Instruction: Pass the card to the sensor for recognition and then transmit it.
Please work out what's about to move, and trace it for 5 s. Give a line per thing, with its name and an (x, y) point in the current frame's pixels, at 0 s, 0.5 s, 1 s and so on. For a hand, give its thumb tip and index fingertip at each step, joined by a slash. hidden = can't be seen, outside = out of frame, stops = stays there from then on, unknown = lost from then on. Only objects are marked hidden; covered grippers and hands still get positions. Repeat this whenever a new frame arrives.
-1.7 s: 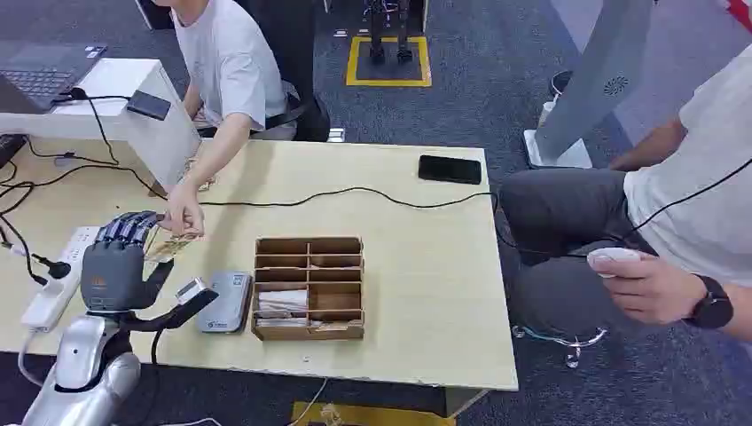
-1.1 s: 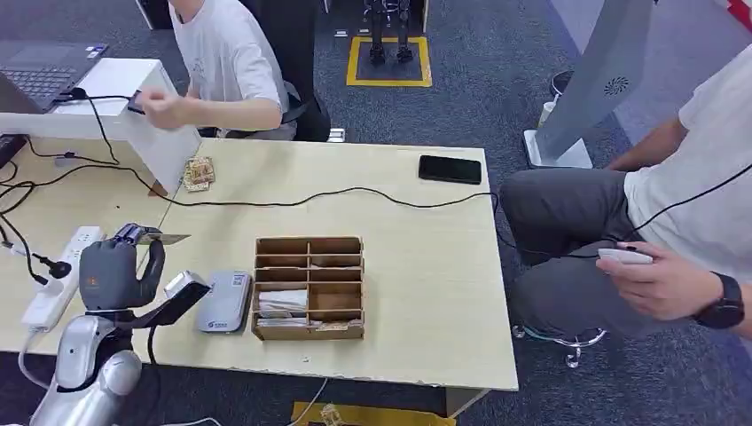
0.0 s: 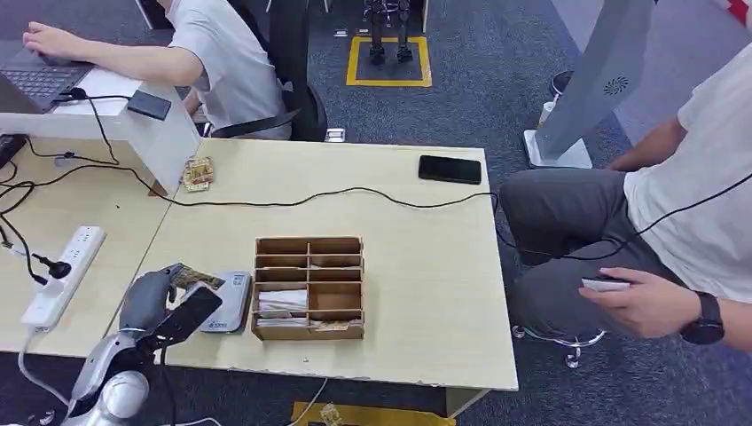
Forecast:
gold patterned card: (197, 279) (199, 285) (200, 292) (204, 296) (207, 300) (212, 296) (218, 290) (215, 274) (177, 220) (165, 188) (176, 167)
grey card reader: (223, 301) (223, 301) (223, 302) (223, 308) (222, 314) (227, 315) (233, 315) stops
white handheld controller: (606, 287) (593, 291) (580, 296) (573, 302) (567, 309) (577, 293) (592, 270) (598, 248) (568, 228) (572, 216) (634, 198)
robot hand: (192, 286)/(181, 267) (195, 293)/(185, 274) (198, 300)/(189, 281) (201, 302)/(193, 285) (205, 305)/(197, 289) (209, 301)/(197, 287) (214, 295)/(196, 283) (210, 279)/(188, 270) (174, 228)/(150, 219) (163, 195)/(141, 177) (185, 213)/(155, 168)
recipient's hand, image right: (32, 25)/(23, 40) (36, 17)/(25, 30) (39, 11)/(26, 22) (39, 14)/(26, 25) (39, 17)/(27, 29) (42, 14)/(31, 23) (47, 9)/(37, 15) (79, 19)/(70, 24) (221, 91)/(215, 104) (200, 160)/(203, 180) (197, 159)/(193, 172)
operator's near hand, image right: (600, 271)/(579, 291) (585, 275)/(566, 295) (572, 279)/(555, 300) (565, 286)/(550, 307) (558, 293)/(545, 313) (573, 276)/(553, 294) (593, 254)/(564, 269) (601, 232)/(568, 244) (563, 211)/(539, 225) (568, 199)/(543, 211) (628, 185)/(603, 192)

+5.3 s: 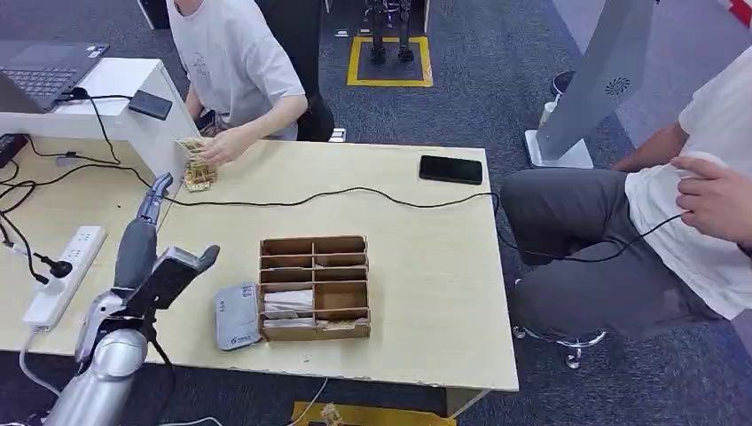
gold patterned card: (196, 148) (197, 171) stops
white handheld controller: (703, 168) (681, 184) (660, 200) (657, 203) (650, 205) (638, 210) (632, 213) (630, 216) (629, 219) stops
dark smartphone: (204, 120) (182, 83) (172, 55) (182, 48) (189, 46) (200, 60) (203, 65) (202, 64) (200, 64) (200, 67) (198, 70)
robot hand: (215, 249)/(168, 177) (254, 301)/(260, 231) (255, 319)/(283, 260) (253, 329)/(286, 271) (260, 340)/(293, 281) (269, 346)/(298, 285) (271, 347)/(297, 285) (268, 345)/(291, 282) (264, 342)/(286, 279) (265, 355)/(286, 288) (258, 349)/(274, 295)
recipient's hand, image right: (202, 145)/(196, 155) (198, 151)/(191, 162) (191, 111)/(187, 121) (179, 58)/(175, 64) (184, 46)/(176, 46) (194, 56)/(177, 63) (197, 59)/(178, 68) (196, 57)/(180, 67) (195, 55)/(181, 65) (195, 53)/(180, 70) (199, 57)/(186, 73)
recipient's hand, image left: outside (177, 72)/(172, 83) (158, 41)/(147, 50) (174, 32)/(151, 41) (183, 33)/(160, 39) (193, 46)/(176, 58) (197, 51)/(182, 65) (197, 53)/(181, 63) (196, 54)/(180, 61) (196, 53)/(181, 66) (192, 57)/(180, 70)
operator's near hand, image right: (693, 160)/(671, 161) (678, 173)/(653, 177) (658, 188)/(633, 195) (656, 191)/(632, 199) (649, 193)/(626, 199) (638, 199)/(615, 206) (632, 204)/(610, 211) (630, 208)/(607, 215) (629, 213)/(605, 219) (630, 215)/(606, 221) (634, 215)/(610, 221)

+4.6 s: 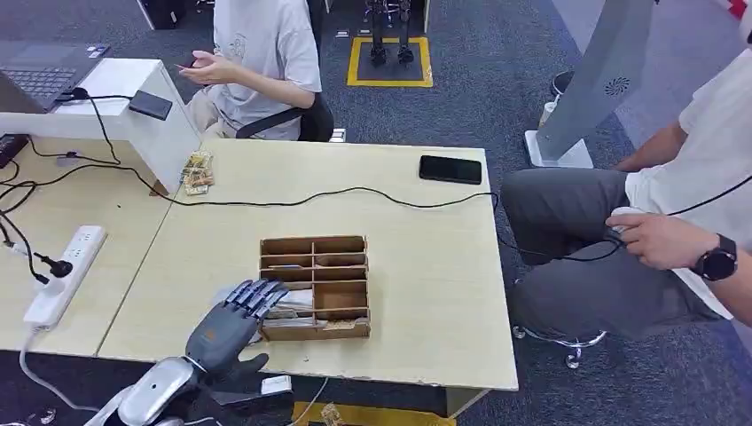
grey card reader: (237, 315) (233, 317) (228, 318) (223, 319) stops
brown compartment organizer: (314, 288) (308, 294) (302, 299) (296, 305) (296, 305) (296, 305) (298, 303) (300, 302) (302, 300) (299, 303) (295, 305)
white handheld controller: (629, 221) (635, 222) (641, 222) (647, 222) (661, 219) (675, 215) (673, 216) (667, 218) (660, 220) (651, 220) (642, 220)
dark smartphone: (200, 68) (197, 71) (194, 74) (192, 77) (194, 96) (197, 115) hidden hidden hidden hidden hidden
robot hand: (266, 358)/(287, 290) (256, 347)/(271, 297) (246, 337)/(255, 304) (236, 326)/(240, 311) (233, 330)/(241, 289) (230, 335)/(242, 268) (223, 342)/(243, 273) (216, 351)/(244, 284) (208, 360)/(246, 295) (222, 356)/(257, 293) (235, 352)/(268, 291)
recipient's hand, image right: (195, 53)/(180, 71) (200, 58)/(188, 73) (204, 64)/(195, 76) (209, 69)/(203, 79) (231, 108)/(230, 117) (253, 146)/(257, 156) (263, 181)/(270, 190) (269, 215)/(281, 223) (276, 249)/(291, 257) (273, 251)/(288, 259) (270, 253)/(285, 261)
recipient's hand, image left: (196, 53)/(181, 67) (191, 58)/(180, 71) (185, 63)/(179, 74) (180, 68)/(177, 78) (190, 90)/(183, 94) (201, 111)/(189, 111) (203, 119)/(191, 118) (202, 123)/(193, 122) stops
operator's near hand, image right: (630, 215)/(606, 221) (635, 215)/(611, 221) (641, 215)/(617, 220) (646, 215)/(622, 220) (661, 211)/(636, 217) (675, 207)/(650, 214) (673, 207)/(649, 215) (667, 207)/(643, 217) (660, 208)/(637, 219) (652, 210)/(629, 221) (643, 211)/(621, 223)

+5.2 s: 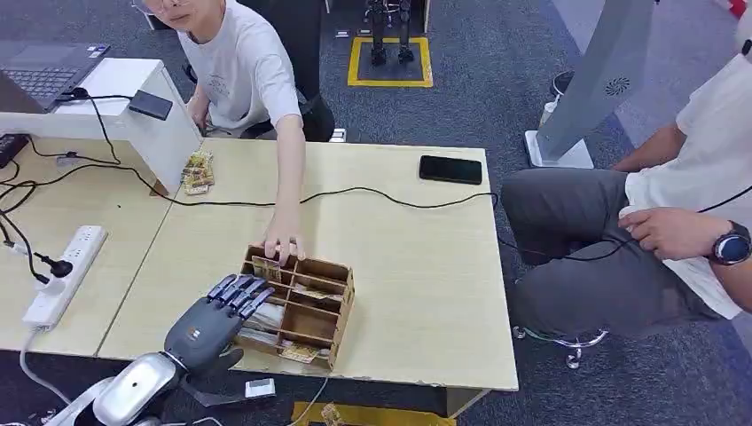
tan card: (266, 268) (248, 265) (231, 262) (214, 259) (93, 112) (106, 127) (165, 146) (203, 149) (202, 147) (195, 160) (193, 161)
brown compartment organizer: (294, 306) (295, 302) (295, 299) (296, 295) stops
white handheld controller: (638, 220) hidden hidden hidden (667, 159) (644, 178) (689, 257) hidden (683, 402) (638, 394) (541, 246)
robot hand: (241, 351)/(273, 291) (231, 320)/(255, 276) (222, 289)/(238, 261) (213, 259)/(221, 246) (88, 111)/(93, 89) (102, 129)/(103, 108) (118, 179)/(113, 118) (71, 279)/(63, 198) outside outside outside
recipient's hand, image right: (269, 254)/(283, 262) (267, 254)/(284, 257) (265, 253)/(285, 252) (263, 253)/(286, 247) (174, 153)/(195, 192) (125, 127)/(113, 139) (177, 142)/(172, 154) (214, 146)/(210, 157) (212, 141)/(208, 150) (202, 144)/(201, 153) (197, 148)/(196, 159)
recipient's hand, image left: (203, 125)/(195, 127) (202, 126)/(194, 127) (201, 126)/(193, 126) (200, 127)/(193, 126) (200, 128)/(193, 127) outside (140, 48)/(133, 56) (141, 41)/(131, 53) (140, 38)/(123, 50) (143, 28)/(122, 46) (156, 33)/(132, 41)
operator's near hand, image right: (639, 212)/(618, 224) outside outside outside (681, 144)/(645, 168) (660, 166)/(622, 187) (699, 237)/(664, 267) outside (679, 394)/(673, 413) (629, 397)/(633, 375) (546, 232)/(517, 255)
operator's far hand, image left: outside outside outside outside outside outside outside (587, 161)/(582, 167) (586, 161)/(580, 167) (566, 158)/(558, 165) (530, 142)/(510, 154)

